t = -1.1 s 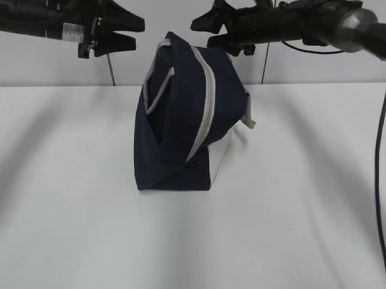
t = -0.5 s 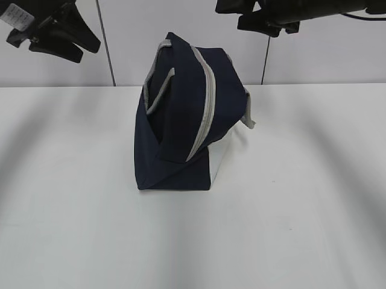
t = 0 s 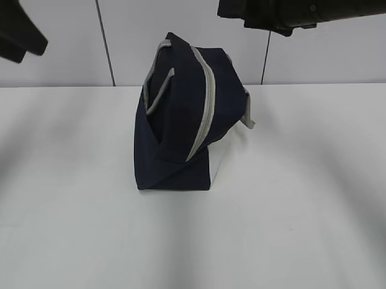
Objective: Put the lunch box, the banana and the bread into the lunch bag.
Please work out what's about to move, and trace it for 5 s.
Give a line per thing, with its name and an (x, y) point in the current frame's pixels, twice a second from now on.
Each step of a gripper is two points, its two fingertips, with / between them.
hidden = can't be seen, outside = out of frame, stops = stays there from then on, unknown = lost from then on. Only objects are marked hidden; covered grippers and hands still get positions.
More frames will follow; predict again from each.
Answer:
robot's left gripper: (26, 53)/(43, 46) outside outside outside outside outside stops
robot's right gripper: (219, 12)/(242, 19) (230, 44)/(254, 43) (255, 42)/(282, 39) (298, 73)/(328, 65) (288, 79)/(318, 69) (312, 89)/(343, 79) (330, 88)/(363, 79) (327, 93)/(359, 86) (358, 90)/outside outside outside

